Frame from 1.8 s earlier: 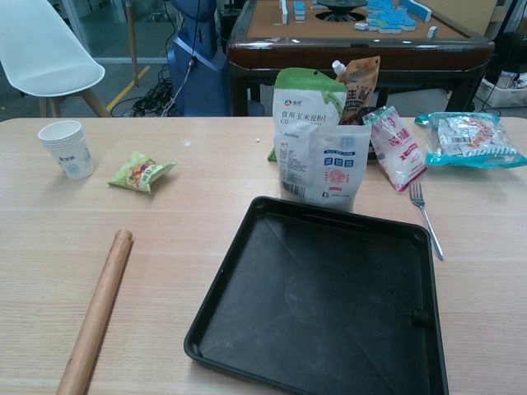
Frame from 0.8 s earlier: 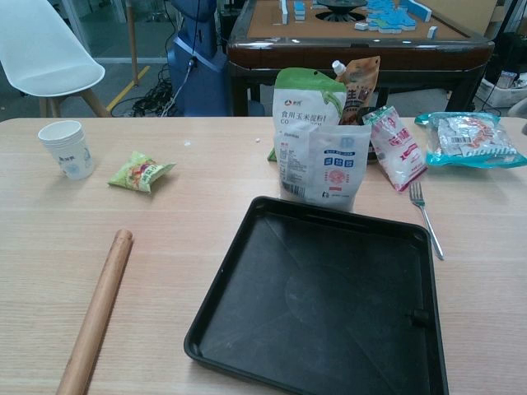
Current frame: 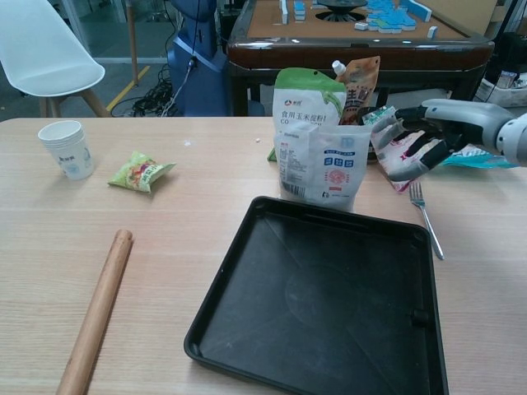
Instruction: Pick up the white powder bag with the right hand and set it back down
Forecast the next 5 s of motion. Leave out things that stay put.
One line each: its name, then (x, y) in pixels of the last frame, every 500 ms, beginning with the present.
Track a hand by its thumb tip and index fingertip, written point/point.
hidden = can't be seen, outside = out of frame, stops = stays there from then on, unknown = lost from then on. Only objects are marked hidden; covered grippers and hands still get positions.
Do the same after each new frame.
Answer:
white powder bag: (321, 166) (321, 166) (322, 163) (336, 153) (359, 138) (392, 133) (405, 156) (415, 178) (427, 199) (430, 182) (456, 202)
five-fingered robot hand: (389, 177)/(371, 131) (344, 187)/(341, 144) (328, 185)/(330, 149) (337, 153)/(333, 133) (361, 117)/(348, 105) (395, 103)/(374, 100) (413, 135)/(379, 142) (419, 161)/(386, 175) (428, 183)/(396, 199) (430, 168)/(396, 181) (450, 189)/(417, 202)

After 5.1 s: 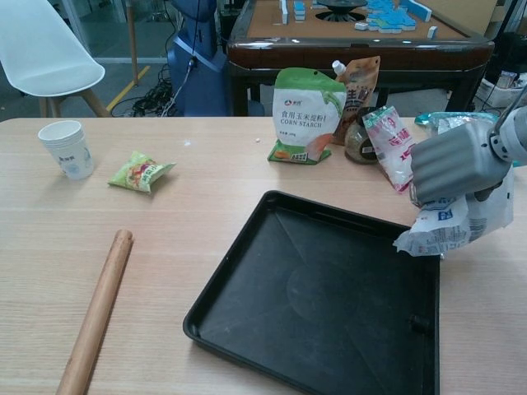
white powder bag: (462, 208) (446, 183) (442, 176) (433, 177) (405, 157) (381, 145) (361, 148) (340, 157) (333, 166) (336, 173) (338, 176)
black baking tray: (329, 296) (328, 297) (328, 297) (328, 297) (328, 297) (328, 297) (328, 297) (327, 299) (326, 302) (325, 306) (324, 307)
five-fingered robot hand: (455, 196)/(422, 209) (441, 167)/(410, 179) (436, 160)/(404, 171) (432, 154)/(404, 155) (408, 131)/(390, 125) (387, 124)/(374, 115) (365, 129)/(354, 119) (345, 143)/(337, 128) (343, 161)/(336, 134) (352, 165)/(330, 137) (402, 138)/(363, 110)

